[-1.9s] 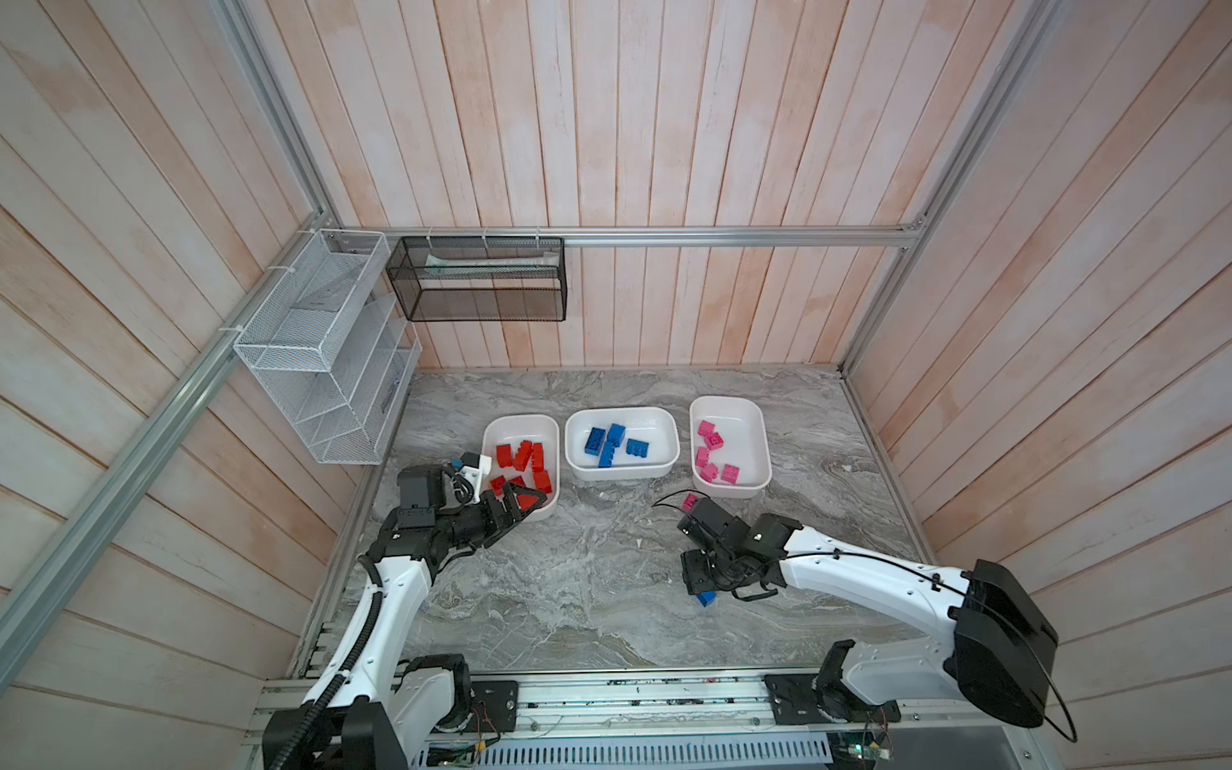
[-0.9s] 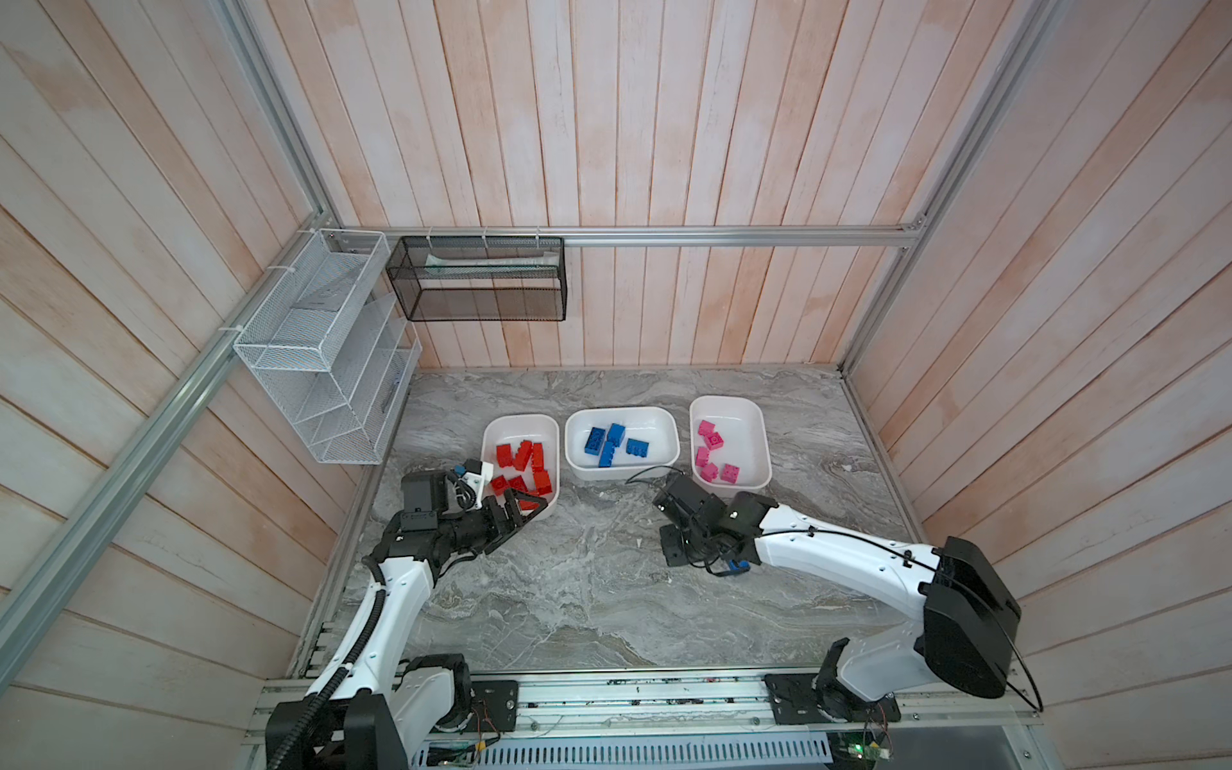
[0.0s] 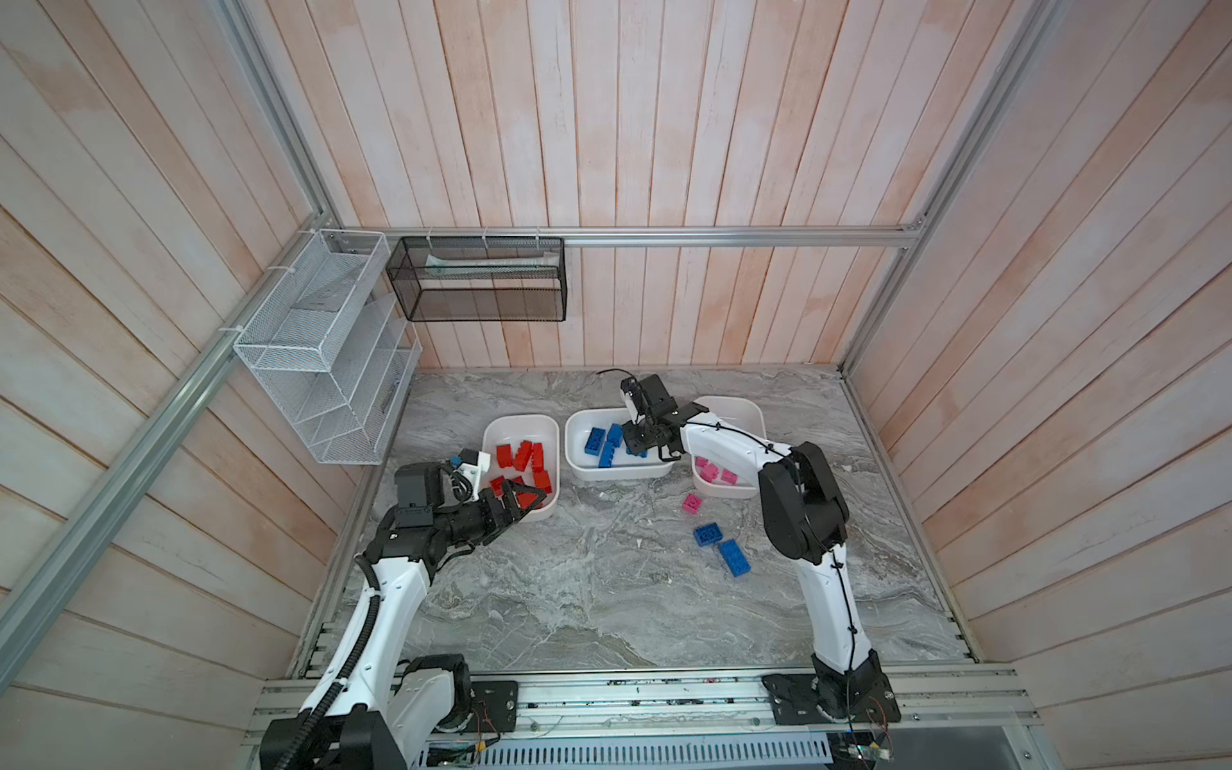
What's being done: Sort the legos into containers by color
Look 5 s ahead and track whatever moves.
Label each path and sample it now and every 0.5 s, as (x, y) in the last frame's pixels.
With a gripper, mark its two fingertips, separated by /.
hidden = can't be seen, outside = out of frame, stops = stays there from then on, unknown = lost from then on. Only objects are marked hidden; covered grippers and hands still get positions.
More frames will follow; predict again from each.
small pink lego brick: (691, 502) (691, 502) (691, 502) hidden hidden hidden hidden hidden hidden (718, 454) (718, 454)
robot's right gripper: (629, 434)/(639, 430) (626, 434)/(646, 426) (676, 488)/(704, 483) (677, 506)/(706, 510) (675, 499)/(697, 502) (678, 497)/(692, 498) (717, 436)/(732, 438) (718, 451)/(732, 451) (706, 448)/(733, 449) (697, 531)/(728, 531) (686, 528)/(712, 546)

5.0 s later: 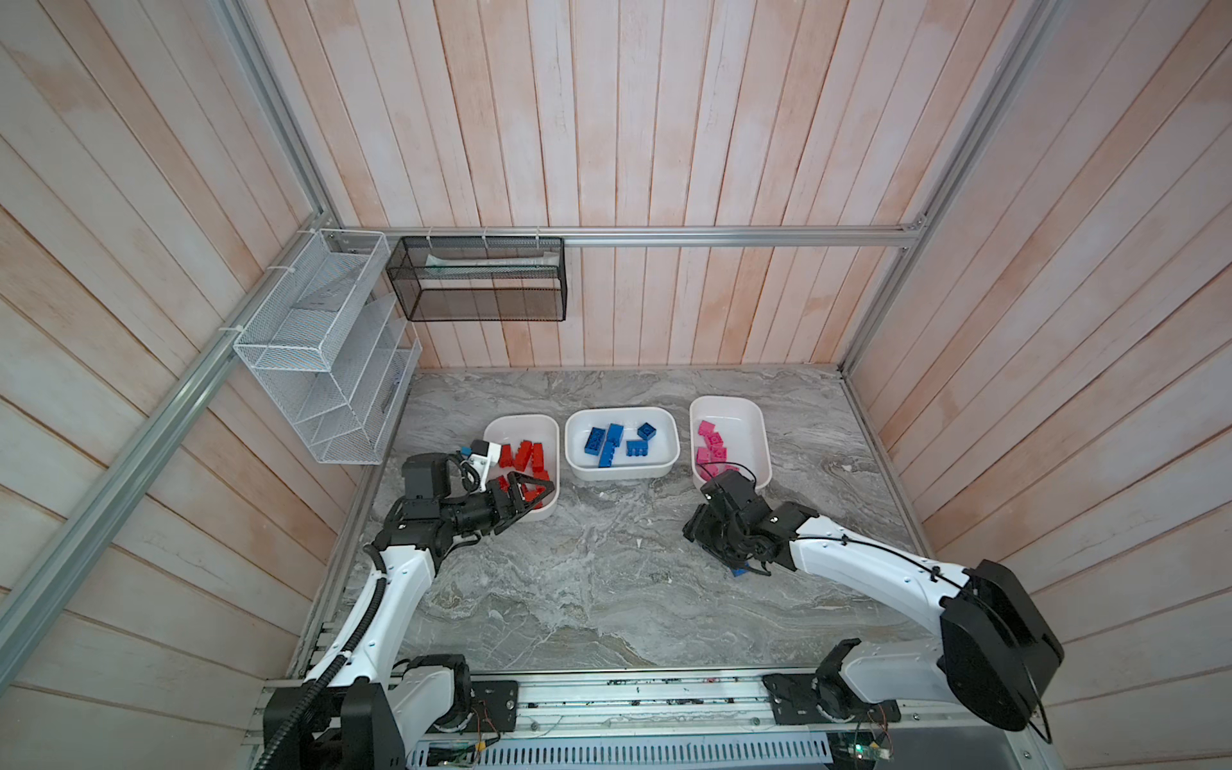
medium blue lego brick: hidden hidden (706, 533) hidden hidden hidden (660, 450) stops
long blue lego brick: (733, 556) (733, 556) (733, 556) (733, 556) (733, 556) (733, 556) (733, 556) (733, 556) hidden (693, 487) hidden
robot's right gripper: (686, 528)/(712, 546) (691, 523)/(714, 541) (697, 522)/(714, 533) (703, 529)/(718, 534) (702, 469)/(717, 473) (642, 433)/(656, 433) (650, 437)/(675, 434) (696, 518)/(727, 517) (719, 557)/(749, 557) (719, 550)/(734, 549) (652, 455)/(662, 446)

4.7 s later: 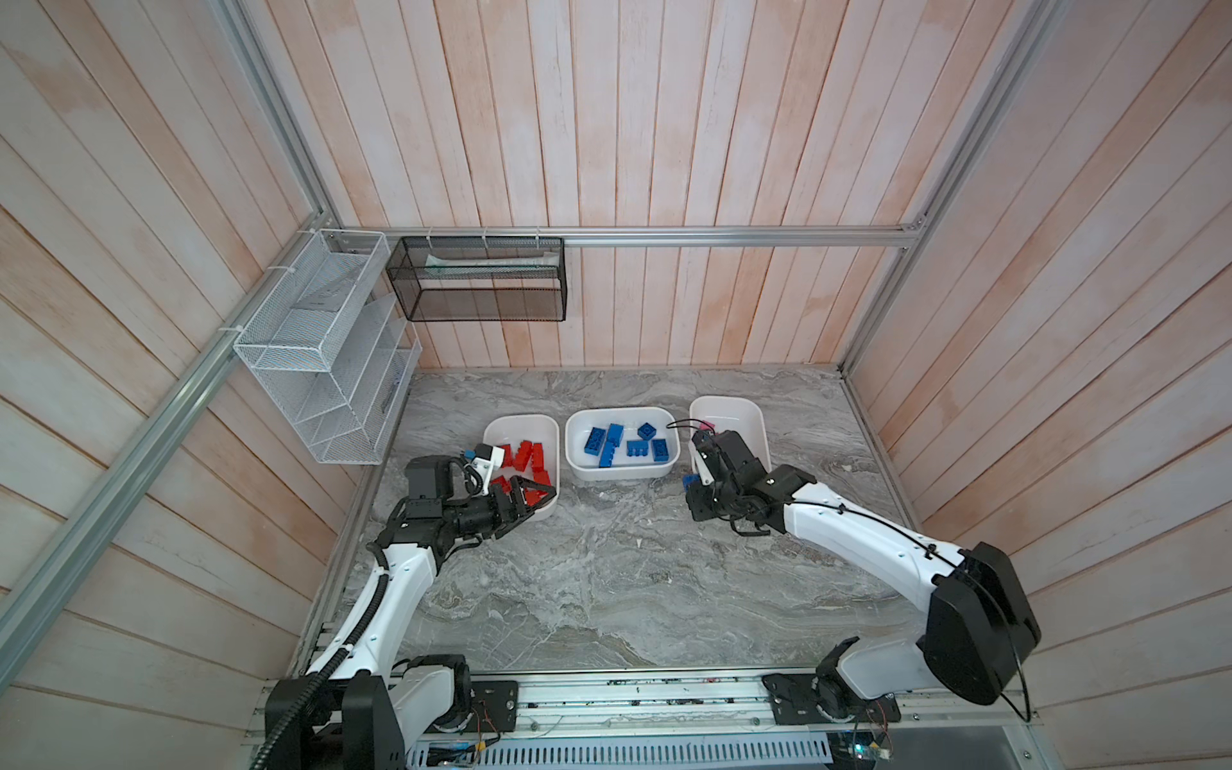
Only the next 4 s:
long blue lego brick: (693, 487) hidden hidden (626, 466) stops
robot's left gripper: (534, 509)/(555, 492) (533, 511)/(554, 494) (532, 512)/(553, 495) (532, 512)/(553, 495) (506, 500)/(536, 484) (428, 474)/(472, 454) (450, 477)/(495, 472) (460, 461)/(504, 462) (460, 459)/(504, 461)
robot's right gripper: (688, 498)/(702, 495) (633, 435)/(641, 425) (619, 459)/(623, 448) (627, 465)/(633, 446) (684, 454)/(711, 432) (794, 476)/(845, 487) (781, 469)/(830, 470) stops

